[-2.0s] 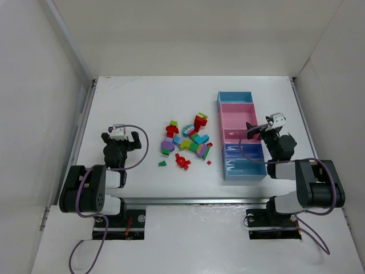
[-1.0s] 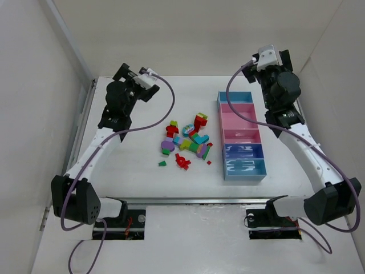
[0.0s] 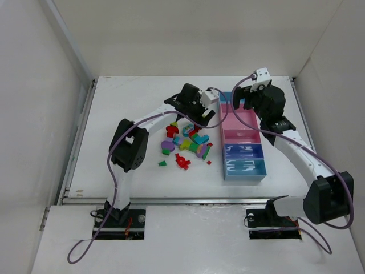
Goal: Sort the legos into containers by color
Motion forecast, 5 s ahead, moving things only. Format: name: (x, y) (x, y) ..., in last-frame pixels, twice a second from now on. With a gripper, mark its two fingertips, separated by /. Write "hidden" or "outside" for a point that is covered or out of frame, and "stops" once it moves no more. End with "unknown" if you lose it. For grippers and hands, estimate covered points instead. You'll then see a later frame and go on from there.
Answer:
lime curved lego brick: hidden hidden hidden (209, 114) (207, 102) (207, 107) (207, 110) (207, 112) (207, 114) (205, 114) (202, 112)
lime square lego brick: hidden hidden hidden hidden (204, 102) (202, 106) (202, 108) (202, 110) (202, 112) (200, 112) (197, 111)
red rectangular lego brick: hidden (201, 121) (202, 120) (204, 118) (199, 106) (197, 109) (197, 112) (197, 114) (196, 116) (195, 116) (192, 115)
red curved lego brick: (197, 127) (197, 127) hidden hidden hidden (191, 111) (191, 112) (192, 115) (191, 117) (190, 118) hidden
robot's left gripper: (198, 113)/(207, 124) (196, 119)/(202, 127) (199, 120)/(202, 123) (199, 118)/(202, 122) (193, 94)/(194, 100) (193, 105)/(193, 111) (192, 110)/(192, 117) (194, 111)/(193, 117) (192, 113)/(192, 120) (193, 105)/(192, 128) (199, 104)/(197, 127)
robot's right gripper: (232, 94)/(251, 88) (228, 96)/(247, 91) (228, 97)/(247, 92) (227, 99)/(245, 94) (234, 90)/(248, 82) (213, 107)/(214, 97) (207, 112)/(208, 105) (201, 116)/(200, 112) (204, 117)/(204, 111) (205, 116)/(204, 113) (200, 113)/(201, 110)

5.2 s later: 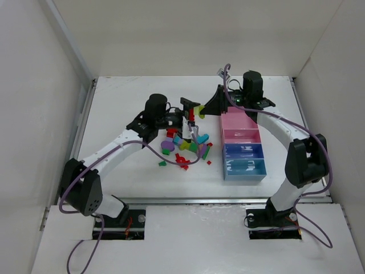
lime curved lego brick: (201, 111) (215, 114) (228, 117) (241, 120) (244, 141) (239, 161) (239, 167) (242, 163) (244, 159) (244, 162) (241, 170)
lime square lego brick: (196, 111) (194, 109) (193, 107) (191, 105) hidden hidden (191, 114) (191, 114) (191, 114) (191, 114) (193, 117)
robot's left gripper: (200, 104)/(199, 127) (198, 106)/(198, 120) (195, 103)/(196, 117) (190, 104)/(194, 117) (191, 107)/(195, 120) (190, 111)/(195, 124) (190, 111)/(194, 124) (190, 111)/(194, 125) (190, 112)/(195, 125) (190, 111)/(194, 125) (193, 113)/(196, 127)
robot's right gripper: (200, 112)/(200, 110) (200, 112)/(200, 110) (215, 109)/(216, 108) (238, 117)/(243, 118) (244, 136)/(250, 138) (236, 161)/(242, 164) (237, 162)/(243, 165) (241, 157)/(247, 160) (241, 145)/(247, 147) (243, 157)/(249, 160) (236, 152)/(253, 159)

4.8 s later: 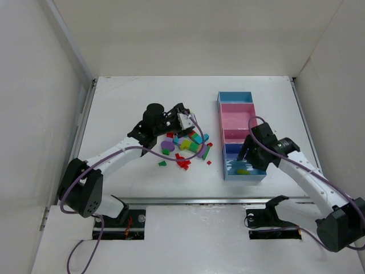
lime square lego brick: (191, 114) (195, 120) (196, 125) (195, 123) (195, 118) (194, 105) (193, 91) (193, 81) stops
red rectangular lego brick: hidden (190, 124) (190, 128) (190, 127) (185, 123) (164, 111) (143, 98) (127, 88) stops
red curved lego brick: hidden (185, 124) (185, 128) (185, 127) (184, 125) (182, 121) (180, 117) (179, 114) (181, 118) (183, 120) (191, 114)
robot's left gripper: (190, 112)/(195, 125) (197, 117)/(198, 131) (199, 120)/(198, 135) (198, 119)/(198, 134) (198, 118)/(198, 132) (196, 116)/(197, 131) (188, 112)/(191, 127) (184, 110)/(188, 124) (191, 114)/(193, 129) (191, 113)/(193, 128) (191, 107)/(195, 131)
robot's right gripper: (238, 159)/(253, 166) (219, 133)/(234, 133) (192, 121)/(201, 113) (192, 123)/(198, 116) (192, 124)/(196, 119) (203, 122)/(203, 122) (209, 120)/(209, 120) (203, 122)/(212, 118) (181, 121)/(186, 113) (179, 123)/(182, 118) (181, 119)/(183, 116)

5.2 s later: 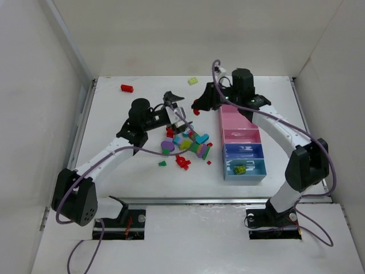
red curved lego brick: (196, 109) (223, 100) (233, 112) (241, 122) (245, 129) (246, 134) (249, 137) (244, 140) stops
robot's left gripper: (184, 98)/(192, 120) (152, 78)/(160, 90) (139, 86)/(143, 96) (129, 83)/(133, 96) (127, 76)/(131, 91) (126, 77)/(130, 92) (125, 77)/(130, 93) (122, 76)/(128, 92) (124, 75)/(127, 91) (126, 79)/(135, 94) (116, 69)/(133, 73)
robot's right gripper: (192, 106)/(195, 104) (220, 94)/(225, 96) (229, 106)/(235, 108) (239, 114)/(245, 116) (244, 123)/(250, 127) (245, 129)/(251, 133) (241, 128)/(255, 136) (235, 107)/(250, 113) (218, 104)/(234, 107) (216, 104)/(231, 106) (215, 105)/(230, 107)

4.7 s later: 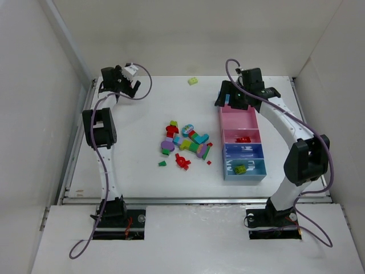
red rectangular lego brick: hidden (126, 85) (126, 85) hidden hidden hidden (175, 103) (180, 106) (181, 108) (204, 114) (229, 128)
robot's left gripper: (124, 78)/(137, 89) (116, 69)/(133, 73) (117, 76)/(133, 78) (119, 85)/(130, 86) (124, 87)/(127, 87) (133, 90)/(135, 92) (165, 96)/(165, 100) (177, 104)/(176, 108) (175, 107)/(174, 111) (179, 103)/(173, 124) (174, 107)/(169, 127)
robot's right gripper: (215, 104)/(230, 106) (214, 105)/(230, 107) (214, 105)/(230, 107) (214, 103)/(230, 105) (214, 104)/(230, 106) (216, 106)/(232, 107) (201, 114)/(212, 99) (186, 117)/(191, 102) (182, 112)/(184, 107) (206, 115)/(208, 111) (234, 135)/(236, 130)

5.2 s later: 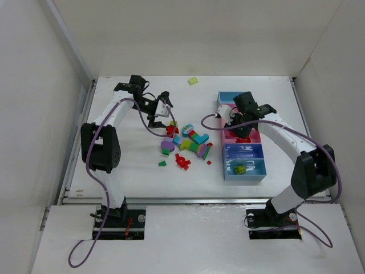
red rectangular lego brick: (234, 133) (236, 134) (237, 136) hidden (264, 90) (257, 91) (254, 92) (242, 123) (237, 133) (231, 138) (230, 138)
robot's left gripper: (174, 108)/(168, 127) (172, 107)/(168, 127) (168, 102)/(167, 122) (165, 92)/(170, 111) (167, 95)/(174, 113) (168, 96)/(175, 114) (169, 96)/(175, 114) (168, 97)/(175, 115) (164, 95)/(174, 111) (161, 78)/(175, 92) (141, 67)/(160, 74)
robot's right gripper: (238, 136)/(240, 132) (241, 137)/(243, 132) (242, 138)/(244, 133) (251, 132)/(254, 127) (267, 96)/(272, 91) (262, 97)/(267, 92) (260, 97)/(265, 92) (246, 132)/(248, 128) (243, 138)/(245, 134) (240, 128)/(250, 110) (209, 54)/(227, 48)

